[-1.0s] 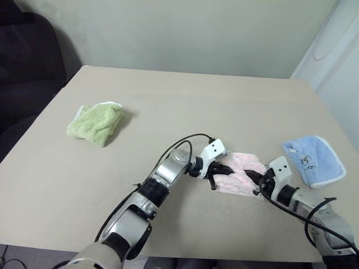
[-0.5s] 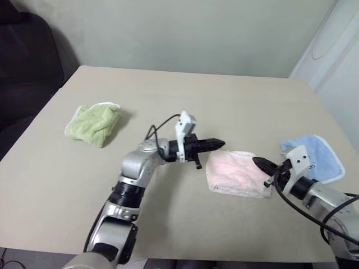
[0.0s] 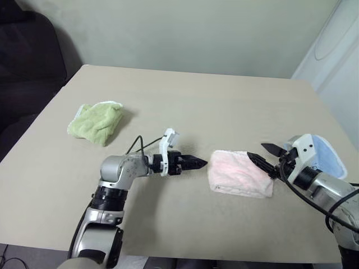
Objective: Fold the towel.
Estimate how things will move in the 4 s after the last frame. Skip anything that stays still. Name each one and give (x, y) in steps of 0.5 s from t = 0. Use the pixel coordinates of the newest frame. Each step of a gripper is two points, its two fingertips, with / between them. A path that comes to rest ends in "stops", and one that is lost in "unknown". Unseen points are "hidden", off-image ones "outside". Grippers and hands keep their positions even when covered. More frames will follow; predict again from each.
pink towel: (240, 174) (243, 174) (248, 176) (251, 175) (239, 154) (137, 98) (95, 97) (96, 110) (93, 110)
left gripper: (208, 163)/(204, 164) (224, 170)/(220, 172) (244, 176)/(238, 177) (237, 171)/(236, 173) (227, 148)/(225, 150) (130, 94)/(131, 99) (93, 98)/(94, 104) (84, 112)/(85, 118) (59, 106)/(60, 113)
right gripper: (247, 152)/(261, 144) (247, 147)/(261, 139) (246, 144)/(261, 136) (245, 140)/(261, 133) (261, 121)/(280, 116) (267, 113)/(286, 110) (267, 111)/(286, 108) (259, 114)/(277, 112) (250, 119)/(268, 117)

